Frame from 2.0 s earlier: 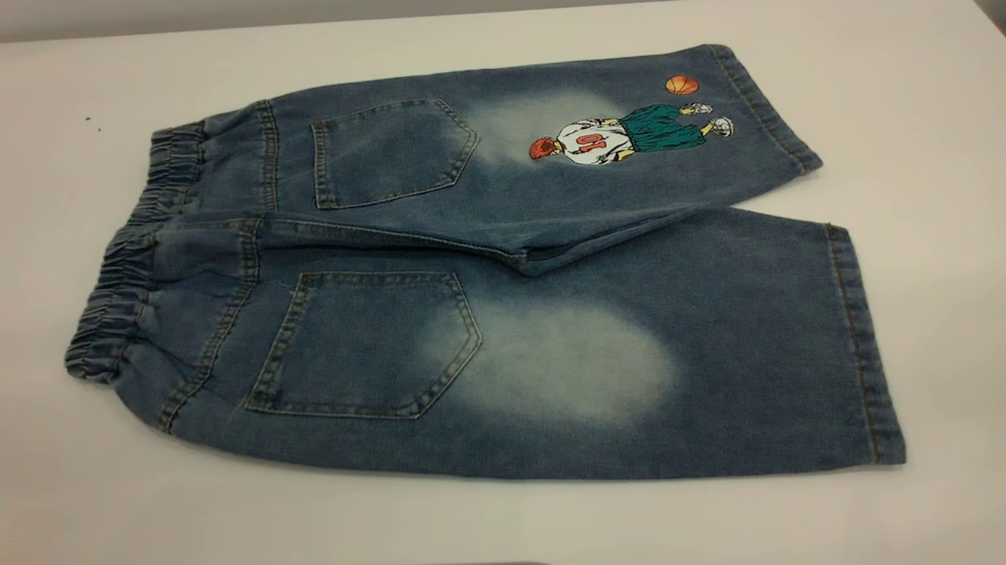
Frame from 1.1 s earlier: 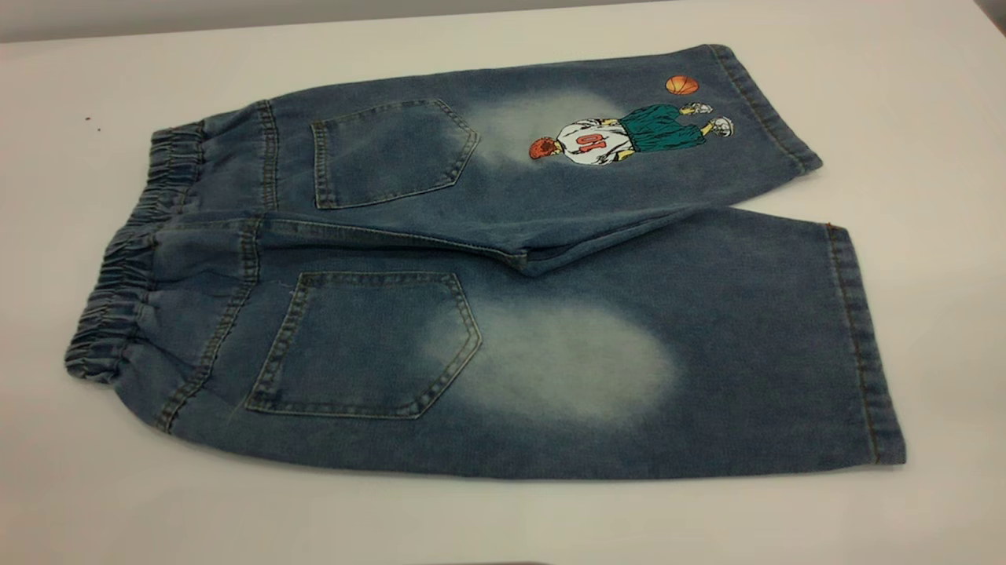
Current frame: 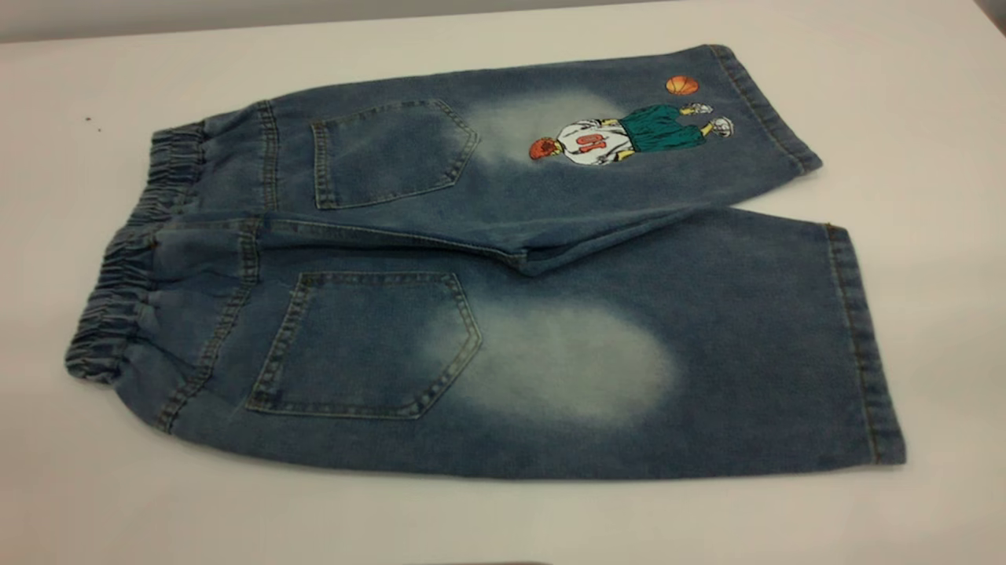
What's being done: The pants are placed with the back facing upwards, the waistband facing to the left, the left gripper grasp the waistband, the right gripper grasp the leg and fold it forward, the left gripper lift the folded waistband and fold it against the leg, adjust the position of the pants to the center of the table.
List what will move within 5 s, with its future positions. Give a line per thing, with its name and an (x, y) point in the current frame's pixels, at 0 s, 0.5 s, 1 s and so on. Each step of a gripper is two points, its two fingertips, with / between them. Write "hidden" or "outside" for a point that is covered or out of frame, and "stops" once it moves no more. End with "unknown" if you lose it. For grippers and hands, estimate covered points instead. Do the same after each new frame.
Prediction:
left gripper: outside outside outside (106, 324)/(7, 348) (136, 343)/(47, 370) (153, 349)/(103, 365) (168, 350)/(154, 356) (161, 284)/(148, 290) stops
right gripper: outside outside outside (966, 137)/(1004, 180) (964, 147)/(1004, 191) (954, 239)/(1004, 288) (938, 342)/(1004, 395) (864, 398)/(965, 460) (808, 457)/(901, 516) (803, 445)/(871, 490) (799, 434)/(842, 464)

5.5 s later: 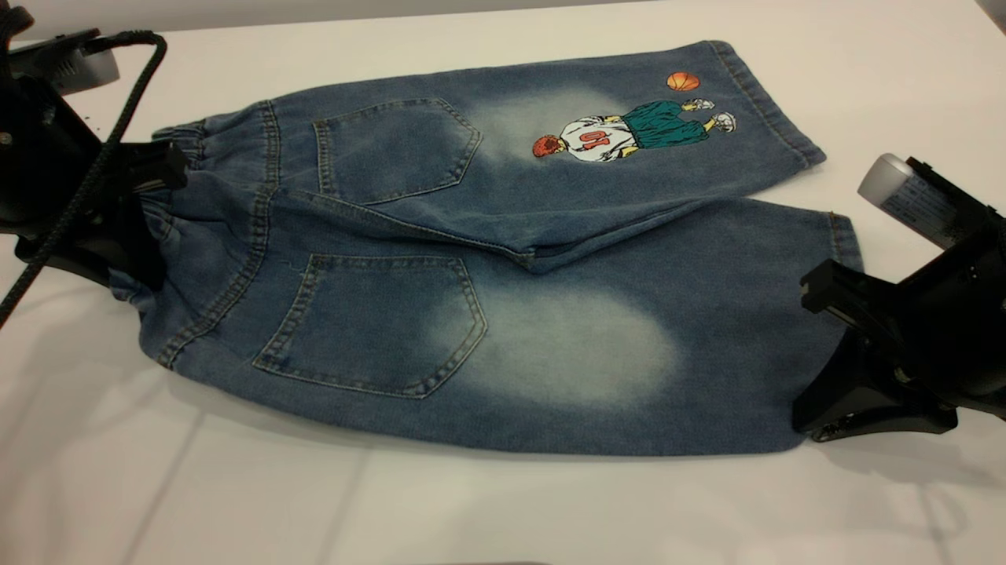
blue denim pants: (500, 259) (482, 237) (458, 174) (437, 139) (421, 128) (418, 143) stops
left gripper: (160, 282)/(148, 289) (147, 224)/(136, 233) (127, 118)/(118, 127) (139, 69)/(129, 79) (169, 69)/(158, 80) (187, 128)/(176, 139) (215, 133)/(203, 147) (215, 108)/(199, 136) (204, 82)/(183, 125) (190, 75)/(170, 120) (210, 78)/(183, 122)
right gripper: (794, 422)/(811, 436) (752, 314)/(766, 328) (700, 92)/(713, 103) outside outside (616, 0)/(626, 5) (597, 13)/(607, 24) (590, 26)/(598, 38) (588, 38)/(595, 48) (515, 61)/(546, 108) (435, 121)/(483, 169)

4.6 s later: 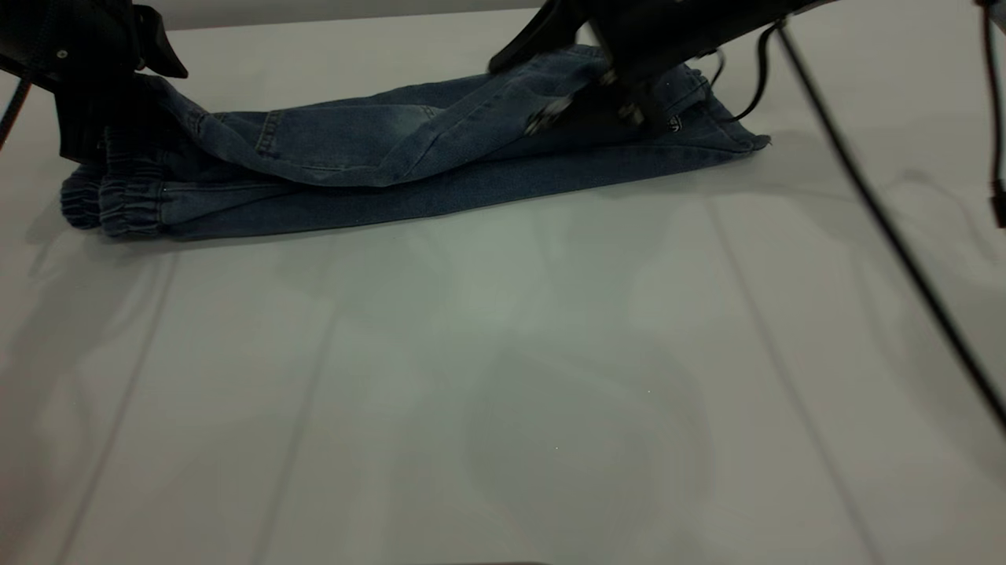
blue denim pants: (415, 151) (415, 151) (415, 149) (412, 147) (409, 144) (409, 144) (409, 144) (408, 138) (407, 131) stops
left gripper: (186, 75)/(167, 119) (219, 78)/(189, 122) (237, 61)/(194, 108) (221, 37)/(175, 90) (183, 13)/(142, 72) (151, 18)/(107, 84) (154, 36)/(108, 94) (171, 34)/(126, 87) (189, 32)/(143, 81) (173, 4)/(120, 51) (175, 0)/(125, 45)
right gripper: (489, 69)/(528, 129) (417, 138)/(468, 182) (415, 139)/(465, 187) (411, 142)/(462, 189) (406, 140)/(456, 188) (388, 124)/(437, 178) (352, 127)/(402, 179) (353, 68)/(399, 106) (354, 9)/(395, 32) (284, 82)/(344, 117) (293, 79)/(356, 107)

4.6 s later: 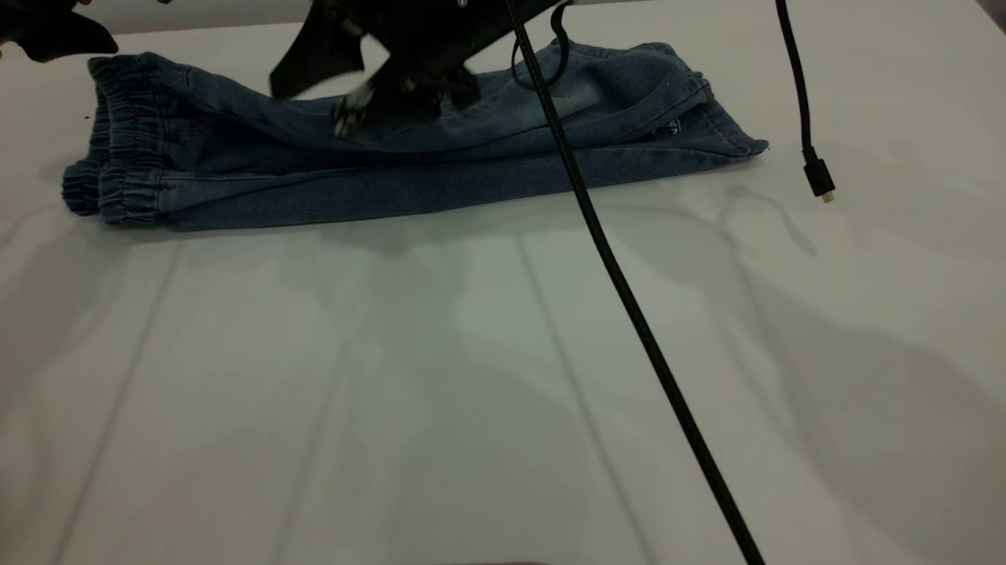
blue denim pants: (407, 138) (408, 128) (409, 118) (411, 124) (412, 126) (412, 126) (412, 125) (413, 124) (412, 123) (409, 121) (418, 120)
left gripper: (170, 0)/(116, 47) (176, 0)/(126, 44) (181, 0)/(137, 41) outside (99, 60)/(33, 100) (138, 121)/(65, 177) (165, 147)/(95, 211) (183, 146)/(122, 211) (181, 147)/(136, 199) (159, 149)/(138, 171) outside
right gripper: (274, 94)/(336, 130) (296, 77)/(359, 104) (319, 61)/(381, 78) (346, 80)/(405, 95) (395, 16)/(452, 36) (400, 8)/(456, 29) (398, 12)/(454, 33) (398, 15)/(453, 36) (396, 16)/(452, 39) (394, 17)/(450, 40) (360, 83)/(414, 100)

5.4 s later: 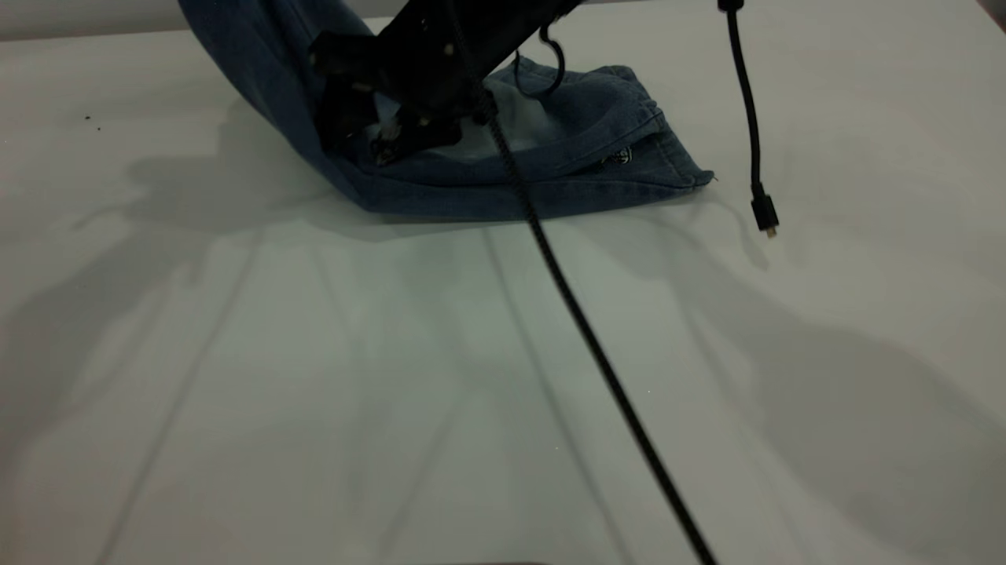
blue denim pants: (428, 119) (455, 128) (498, 142) (515, 149) (523, 151) (531, 152) (526, 163) (513, 184) stops
left gripper: outside outside (505, 33)/(494, 43) (570, 65)/(554, 74) outside outside outside outside outside outside outside
right gripper: (327, 149)/(379, 160) outside outside outside outside (497, 107)/(559, 85) (510, 152)/(572, 133) (490, 137)/(556, 121) outside outside outside

